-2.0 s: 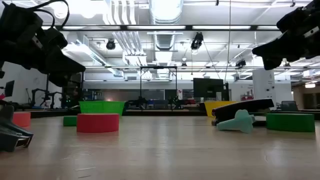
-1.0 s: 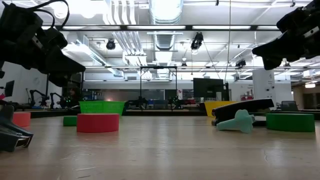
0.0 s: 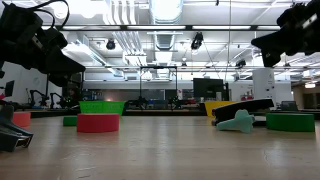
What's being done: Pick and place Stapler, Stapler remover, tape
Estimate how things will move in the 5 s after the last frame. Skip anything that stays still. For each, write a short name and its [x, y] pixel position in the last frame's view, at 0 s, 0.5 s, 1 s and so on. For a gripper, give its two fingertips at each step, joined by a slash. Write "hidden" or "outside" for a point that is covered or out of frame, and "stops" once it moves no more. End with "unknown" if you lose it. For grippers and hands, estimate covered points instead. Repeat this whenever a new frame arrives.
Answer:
green tape roll: [290, 123] [290, 123] [290, 123] [290, 123] [291, 122] [293, 121] [269, 94] [237, 68] [230, 75] [233, 87] [233, 97]
robot's right gripper: [252, 42]/[252, 42] [258, 37]/[258, 37] [270, 56]/[267, 68] [281, 95]/[283, 102] [285, 115]/[286, 115] [292, 115]/[292, 115] [275, 96]/[275, 97] [233, 54]/[233, 55] [235, 72]/[236, 72] [236, 83]/[237, 82] [239, 92]/[240, 92]

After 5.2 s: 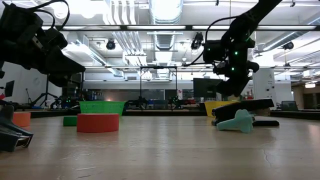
robot's right gripper: [237, 96]/[238, 95] [236, 101]/[237, 101] [235, 102]/[235, 101] [233, 103]/[238, 98] [224, 95]/[228, 91] [221, 88]/[223, 87] [228, 81]/[229, 82] [237, 78]/[235, 80] [247, 65]/[243, 71] [274, 71]/[260, 80] [282, 65]/[252, 71]

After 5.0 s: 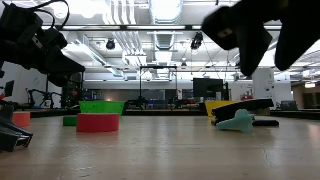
yellow tape roll: hidden hidden hidden hidden hidden hidden hidden [273, 90] [219, 57] [188, 59] [204, 74]
robot's right gripper: [282, 65]/[252, 71] [314, 65]/[249, 67] outside/[267, 89] outside/[316, 99] outside outside outside [250, 87]/[242, 87] [185, 61]/[184, 61] [186, 59]/[186, 60] [207, 74]/[208, 74]

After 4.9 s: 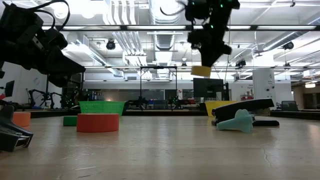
yellow tape roll: [201, 71] [217, 85] [229, 94] [231, 97] [234, 100] hidden hidden hidden hidden hidden hidden
robot's right gripper: [205, 72]/[205, 72] [222, 85]/[223, 85] [234, 94]/[235, 93] [240, 96]/[241, 96] [239, 99]/[241, 99] [239, 102]/[243, 101] [233, 101]/[240, 100] [232, 103]/[236, 103] [231, 101]/[233, 101] [220, 83]/[223, 84] [214, 74]/[215, 75]

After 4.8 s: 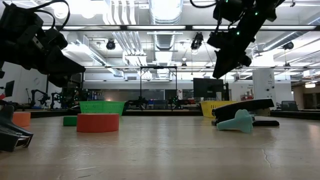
robot's right gripper: [214, 77]/[216, 78] [213, 66]/[214, 68] [199, 57]/[200, 59] [181, 60]/[182, 63] [199, 65]/[199, 68] [219, 61]/[218, 68] [238, 70]/[236, 80] [312, 80]/[304, 91] outside outside outside

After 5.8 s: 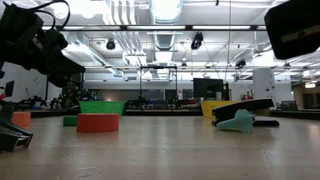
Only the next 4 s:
robot's left gripper: [81, 75]/[81, 75] [81, 75]/[81, 75] [81, 75]/[81, 75] [81, 75]/[81, 75] [81, 75]/[81, 75] [81, 75]/[81, 75] [92, 58]/[92, 58] [91, 34]/[90, 33] [93, 26]/[88, 20]
robot's right gripper: outside outside outside outside outside [274, 26]/[274, 26] [184, 30]/[184, 30] [172, 16]/[172, 16] outside

